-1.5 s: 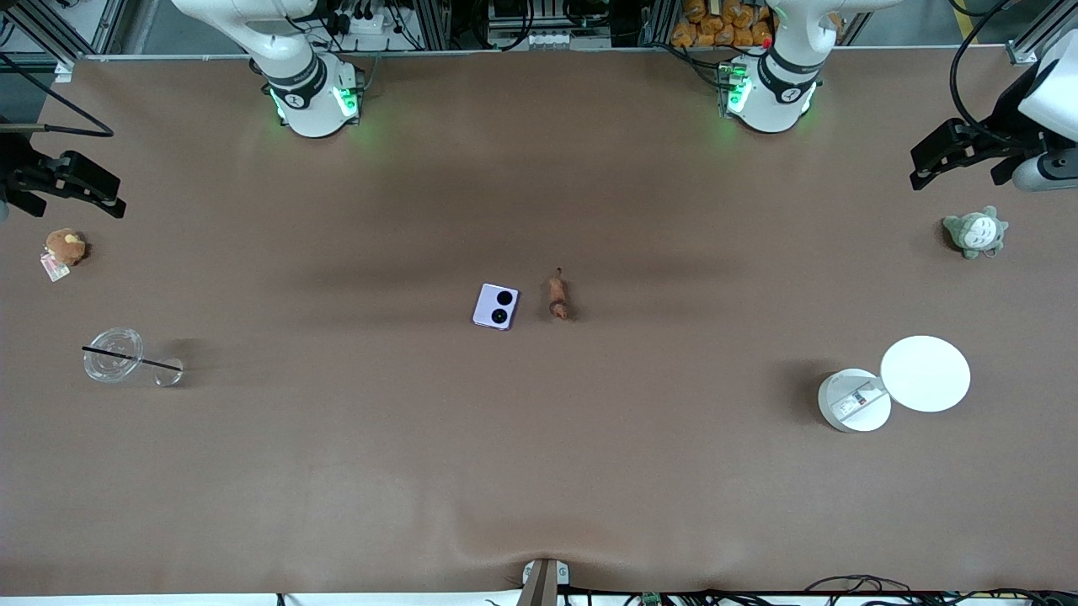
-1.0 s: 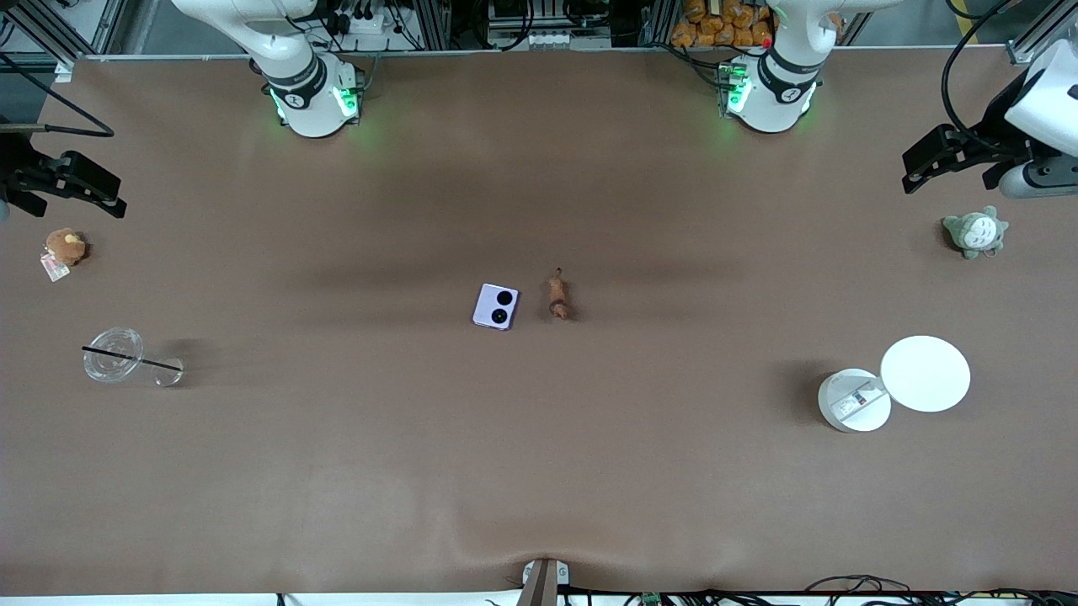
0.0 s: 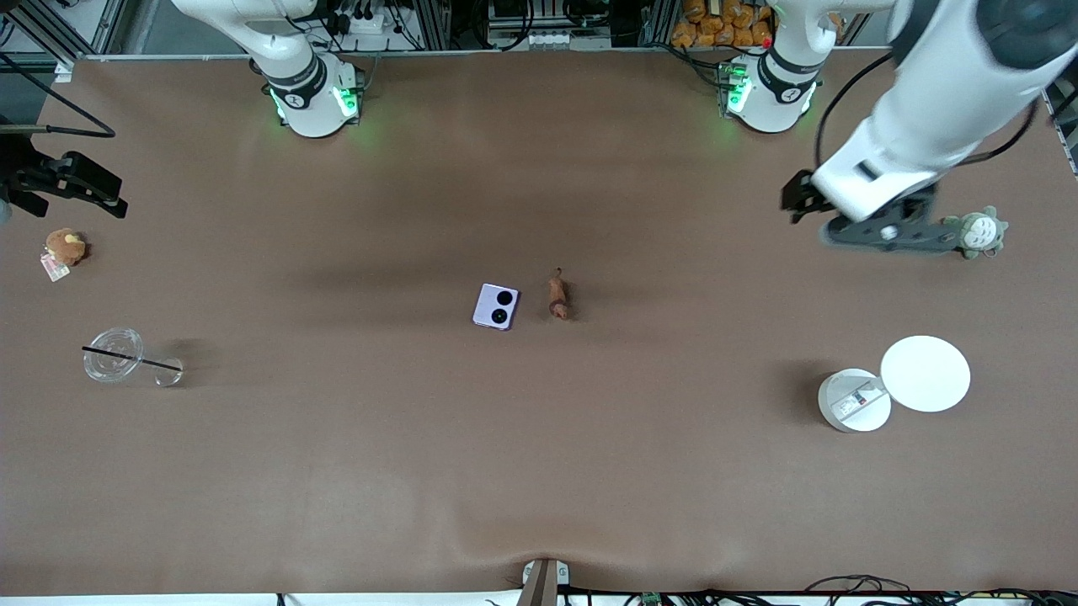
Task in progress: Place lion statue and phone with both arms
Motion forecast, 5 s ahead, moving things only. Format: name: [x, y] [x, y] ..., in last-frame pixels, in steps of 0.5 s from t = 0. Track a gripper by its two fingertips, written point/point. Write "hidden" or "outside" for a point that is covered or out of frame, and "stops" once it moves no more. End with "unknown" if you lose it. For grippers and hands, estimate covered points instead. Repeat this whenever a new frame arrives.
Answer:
robot's left gripper: [795, 220]/[865, 225] [690, 266]/[751, 268] [604, 301]/[657, 298] [539, 299]/[587, 296] [537, 306]/[582, 304] [540, 308]/[572, 306] [556, 318]/[573, 317] [624, 341]/[643, 339] [713, 371]/[732, 369] [774, 392]/[793, 394] [795, 407]/[814, 410]
robot's right gripper: [49, 210]/[122, 211] [49, 210]/[122, 211] [51, 211]/[124, 211] [59, 216]/[130, 217] [76, 237]/[144, 238] [115, 230]/[174, 234] [173, 228]/[226, 232] [313, 255]/[366, 258] [411, 283]/[459, 286] [457, 291]/[501, 294] [470, 296]/[512, 301]

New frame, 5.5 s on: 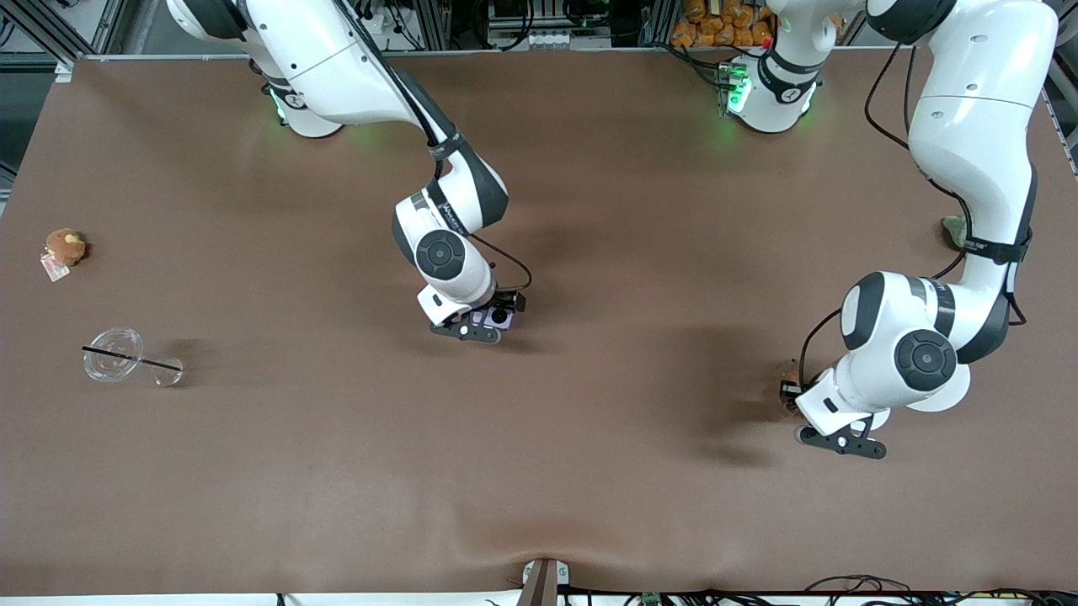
lavender flip phone: [495, 306] [495, 306] [472, 315] [365, 339] [255, 364] [233, 377] stops
robot's left gripper: [790, 406]/[809, 410] [782, 403]/[815, 410] [787, 390]/[839, 401] [842, 344]/[910, 354] [895, 261]/[970, 265] [930, 179]/[1006, 179] [914, 152]/[988, 148] [913, 153]/[986, 148] [910, 184]/[979, 178] stops
robot's right gripper: [471, 301]/[513, 306] [475, 301]/[514, 307] [450, 306]/[485, 315] [348, 329]/[386, 342] [226, 360]/[263, 367] [224, 375]/[259, 380] [213, 369]/[247, 372] [204, 376]/[245, 380] [154, 394]/[199, 396] [56, 326]/[119, 321] [45, 212]/[113, 213]

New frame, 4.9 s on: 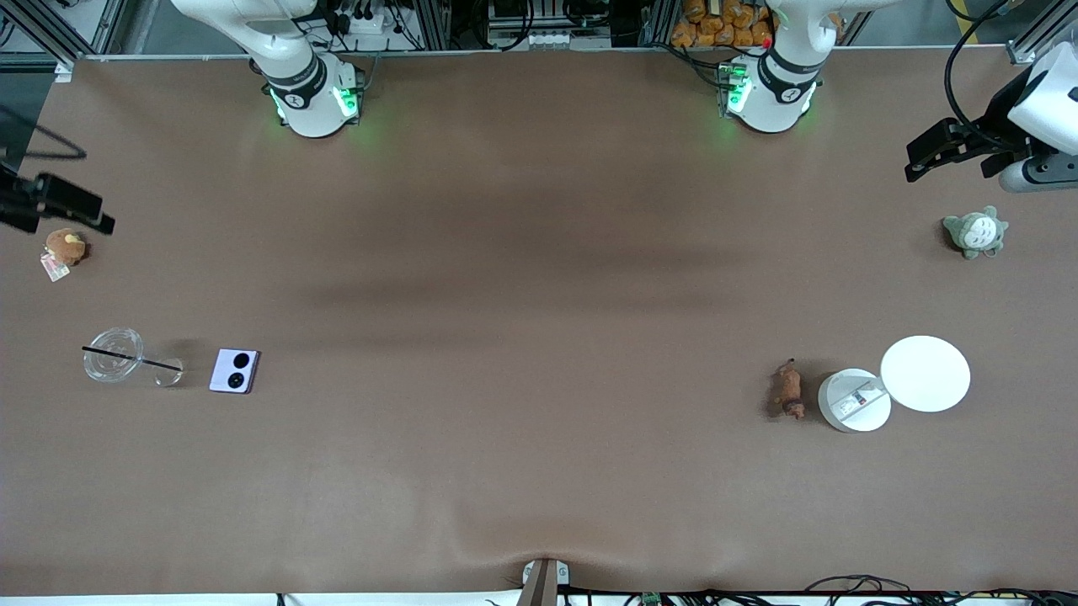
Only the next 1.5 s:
robot's right gripper: [40, 229]/[110, 229] [50, 197]/[118, 199] [41, 217]/[112, 218] [47, 215]/[118, 216]

